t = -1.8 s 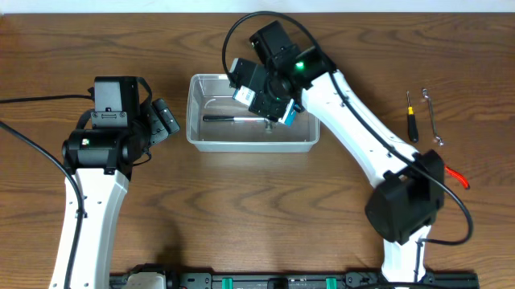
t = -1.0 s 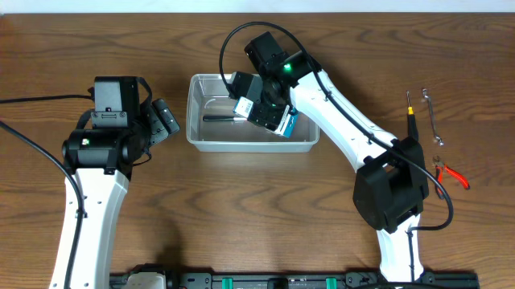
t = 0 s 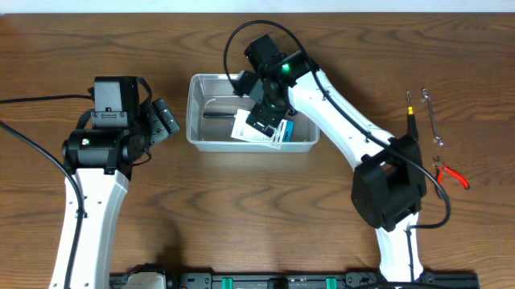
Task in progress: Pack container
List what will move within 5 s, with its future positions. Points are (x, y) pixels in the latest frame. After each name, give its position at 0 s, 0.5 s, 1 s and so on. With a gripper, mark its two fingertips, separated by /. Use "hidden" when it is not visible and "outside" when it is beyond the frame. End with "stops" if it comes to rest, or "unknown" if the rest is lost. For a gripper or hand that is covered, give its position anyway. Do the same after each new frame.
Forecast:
black and yellow screwdriver: (411, 118) (411, 118) (411, 118) (411, 118) (411, 118) (411, 118) (410, 118) (409, 119) (407, 119) (399, 109) (383, 83)
robot's right gripper: (259, 128)/(278, 99) (350, 104)/(397, 90) (406, 94)/(456, 92) (404, 107)/(443, 107) (395, 114)/(429, 113) (395, 118)/(426, 117) (390, 126)/(422, 125) (392, 129)/(414, 129) (400, 130)/(408, 130) (400, 130)/(406, 130) (377, 91)/(384, 90)

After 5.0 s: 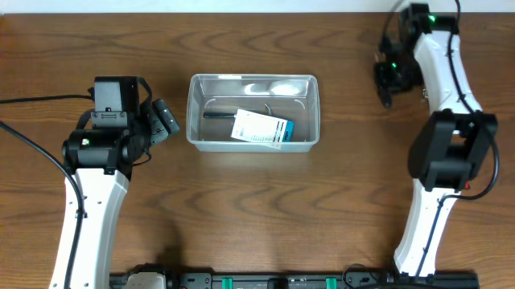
black and yellow screwdriver: (383, 83) (307, 58) hidden hidden hidden hidden hidden hidden hidden hidden hidden
silver wrench: (432, 117) (432, 117) (432, 117) hidden (432, 117) (432, 117) (432, 117) (432, 117) (432, 117) (425, 96) (413, 43)
robot's right gripper: (377, 91)/(384, 90) (300, 71)/(308, 66) (249, 106)/(255, 92) (275, 100)/(300, 72) (377, 75)/(418, 61) (434, 78)/(472, 77) (410, 119)/(443, 117) (411, 125)/(441, 124) (429, 127)/(437, 128) (430, 123)/(431, 123) (417, 54)/(418, 54)

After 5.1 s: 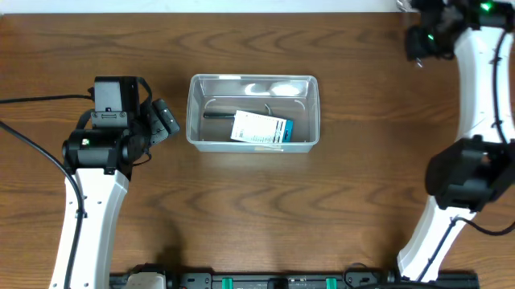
silver wrench: (410, 33) (304, 47) (264, 92) (259, 121) (249, 140) stops
robot's right gripper: (402, 42)/(403, 42) (292, 63)/(292, 63) (271, 106)/(271, 104) (266, 126)/(276, 106) (299, 110)/(330, 85) (399, 101)/(449, 96) (421, 142)/(471, 146) (423, 163)/(466, 173) (413, 167)/(453, 172) (408, 170)/(446, 176) (406, 178)/(444, 183)

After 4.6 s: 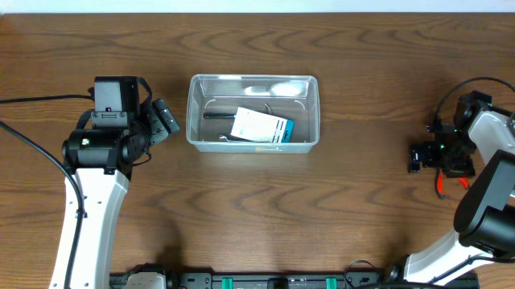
red-handled pliers: (449, 177) (445, 176) (440, 175) (438, 175) (439, 140) (375, 62) hidden hidden hidden (267, 104) (267, 104)
robot's right gripper: (410, 170)/(448, 175) (406, 177)/(444, 183) (417, 177)/(432, 180) (424, 178)/(427, 179) (427, 150)/(430, 151) (372, 54)/(374, 54) (269, 66)/(271, 65) (255, 103)/(257, 101) (249, 119)/(268, 101) (290, 39)/(336, 23) (410, 9)/(466, 13)

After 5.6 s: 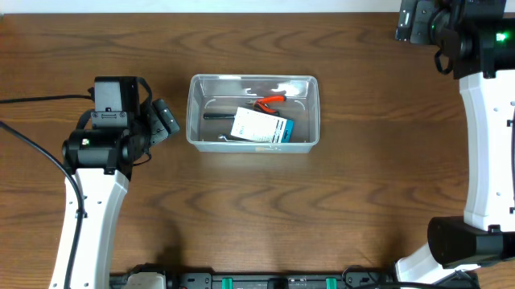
robot's left gripper: (129, 132)/(168, 113) (129, 132)/(168, 113) (129, 132)/(168, 113) (129, 132)/(168, 113) (129, 132)/(168, 113) (129, 132)/(168, 113) (129, 132)/(168, 113) (129, 132)/(168, 113) (129, 132)/(168, 113) (125, 131)/(165, 112) (69, 184)/(118, 167)
robot's right gripper: (408, 14)/(463, 18) (410, 14)/(466, 18) (512, 32)/outside (497, 167)/outside (413, 164)/(466, 171) (383, 156)/(428, 159) (375, 159)/(418, 160) stops

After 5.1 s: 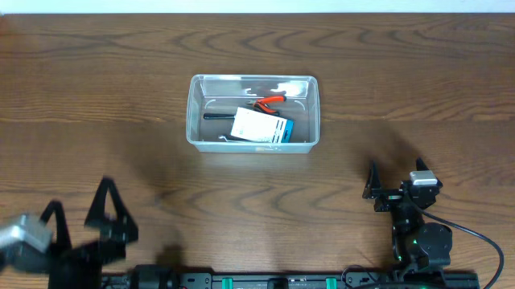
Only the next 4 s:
robot's left gripper: (61, 201)/(112, 186) (90, 190)/(139, 179) (119, 166)/(160, 156) (127, 167)/(167, 158) (128, 169)/(167, 160) (128, 169)/(167, 160) (137, 162)/(180, 162) stops

